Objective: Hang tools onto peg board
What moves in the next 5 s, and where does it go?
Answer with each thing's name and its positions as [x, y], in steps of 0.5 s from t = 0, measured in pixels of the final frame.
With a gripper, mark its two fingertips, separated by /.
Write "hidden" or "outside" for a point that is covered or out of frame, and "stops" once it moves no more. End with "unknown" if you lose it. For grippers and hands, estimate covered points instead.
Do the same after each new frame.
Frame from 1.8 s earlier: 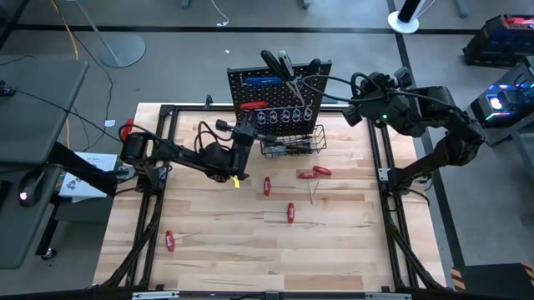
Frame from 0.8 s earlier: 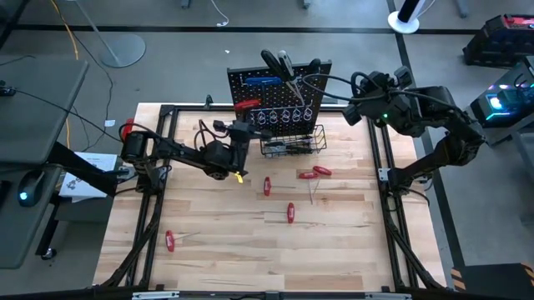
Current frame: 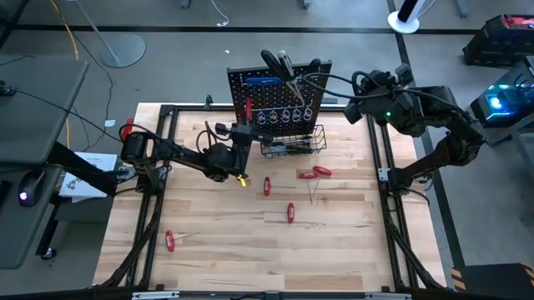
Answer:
robot's left gripper: [248, 110]/[253, 111] [248, 111]/[259, 113] [239, 119]/[251, 123] [233, 163]/[243, 170] [261, 178]/[265, 184] [232, 229]/[234, 238] [184, 230]/[186, 240] [169, 233]/[171, 242] [192, 242]/[192, 242] [243, 195]/[243, 195] [254, 162]/[254, 162]
robot's right gripper: [353, 84]/[364, 76] [354, 83]/[366, 75] [359, 80]/[371, 72] [351, 83]/[362, 76] [345, 87]/[355, 79] [344, 88]/[353, 81] [345, 86]/[355, 81] [345, 86]/[355, 81] [345, 85]/[355, 80] [332, 108]/[338, 101] [302, 159]/[306, 152]

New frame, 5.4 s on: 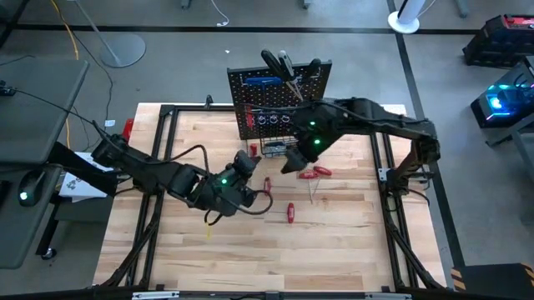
red T-handle hex key: [252, 153] [258, 154] [265, 155] [262, 147] [257, 137] [252, 138] [248, 144] [248, 142] [249, 140] [257, 130] [265, 121]
robot's left gripper: [260, 157]/[260, 157] [266, 159]/[266, 159] [268, 163]/[268, 163] [242, 175]/[244, 178] [237, 147]/[240, 152] [250, 143]/[254, 154] [254, 147]/[255, 152] [255, 144]/[256, 148] [254, 143]/[254, 143] [254, 142]/[254, 142] [271, 121]/[271, 121]
robot's right gripper: [283, 172]/[288, 169] [268, 176]/[273, 174] [273, 174]/[273, 174] [265, 142]/[265, 142] [255, 141]/[255, 141] [250, 154]/[250, 154] [249, 157]/[249, 157] [249, 157]/[249, 157] [252, 152]/[252, 151] [289, 131]/[293, 124] [309, 129]/[315, 123]

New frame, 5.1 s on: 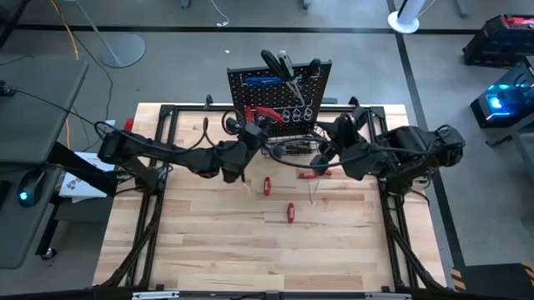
red T-handle hex key: [267, 119] [259, 110] [255, 110] [255, 108] [256, 108] [257, 108] [258, 110] [261, 112] stops
robot's left gripper: [270, 117]/[270, 117] [263, 110]/[263, 110] [258, 109]/[258, 109] [258, 106]/[258, 106] [259, 105]/[259, 105] [259, 107]/[259, 107] [260, 107]/[262, 107] [259, 106]/[267, 108] stops
robot's right gripper: [311, 130]/[316, 123] [318, 131]/[324, 125] [357, 111]/[363, 106] [367, 101]/[374, 96] [368, 100]/[375, 94] [368, 100]/[375, 94] [368, 100]/[375, 95] [368, 100]/[375, 95] [368, 100]/[375, 95] [368, 100]/[375, 95] [364, 105]/[370, 99]

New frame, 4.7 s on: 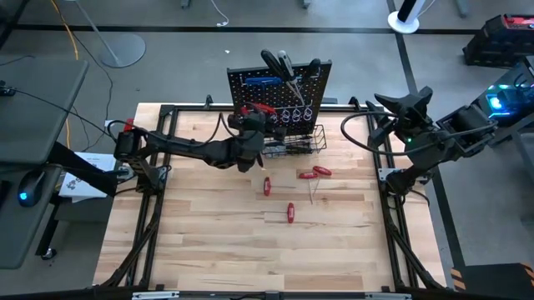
robot's left gripper: [260, 105]/[269, 108] [261, 109]/[269, 112] [261, 109]/[269, 112] [259, 108]/[267, 110] [260, 106]/[268, 109] [260, 107]/[268, 110] [261, 107]/[269, 111] [262, 107]/[269, 111] [264, 110]/[271, 115] [266, 119]/[272, 125] [260, 129]/[268, 134]
robot's right gripper: [367, 102]/[374, 96] [355, 114]/[360, 109] [297, 134]/[297, 134] [293, 132]/[293, 132] [280, 121]/[280, 121] [273, 118]/[273, 118] [275, 114]/[275, 114] [274, 116]/[274, 116] [275, 112]/[275, 112] stops

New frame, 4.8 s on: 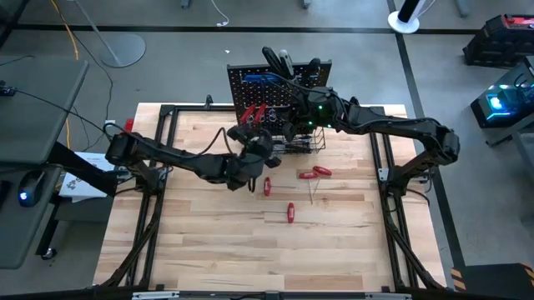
red T-handle hex key: [270, 186] [270, 186] [270, 186] [270, 186] hidden hidden hidden hidden [266, 174] [267, 172] [258, 168]
robot's left gripper: [262, 124]/[269, 129] [268, 143]/[275, 150] [256, 166]/[260, 175] [267, 192]/[269, 201] [277, 195]/[277, 204] [274, 182]/[274, 192] [267, 186]/[267, 190] [270, 192]/[270, 192] [266, 164]/[266, 164] [280, 158]/[280, 158] [264, 162]/[264, 162]
robot's right gripper: [276, 112]/[276, 112] [283, 111]/[283, 111] [289, 123]/[289, 123] [314, 174]/[314, 174] [351, 181]/[351, 181] [347, 182]/[349, 179] [345, 185]/[348, 183] [333, 186]/[335, 184] [313, 179]/[314, 176] [298, 169]/[301, 161] [294, 156]/[297, 143]

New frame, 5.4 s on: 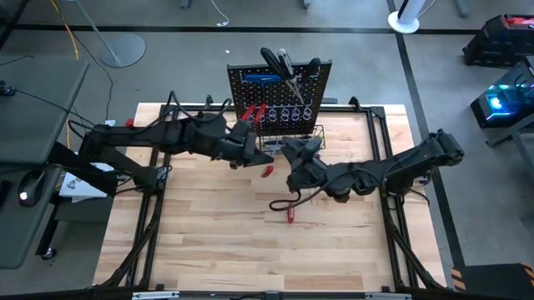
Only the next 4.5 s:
red T-handle hex key: [268, 169] [268, 168] [268, 172] [266, 172] [262, 153] [273, 156] [286, 204] [287, 208] hidden hidden
robot's left gripper: [273, 160]/[273, 160] [274, 159]/[274, 159] [271, 163]/[271, 163] [274, 170]/[274, 169] [259, 141]/[260, 140] [226, 114]/[228, 115] [237, 171]/[239, 173] [244, 204]/[246, 207] [241, 212]/[244, 216] [240, 214]/[244, 217]
robot's right gripper: [282, 147]/[285, 138] [274, 154]/[274, 148] [269, 157]/[269, 152] [267, 153]/[267, 153] [277, 149]/[277, 149] [279, 154]/[279, 154] [277, 161]/[277, 161] [299, 206]/[299, 198] [291, 218]/[285, 210] [290, 214]/[286, 210]

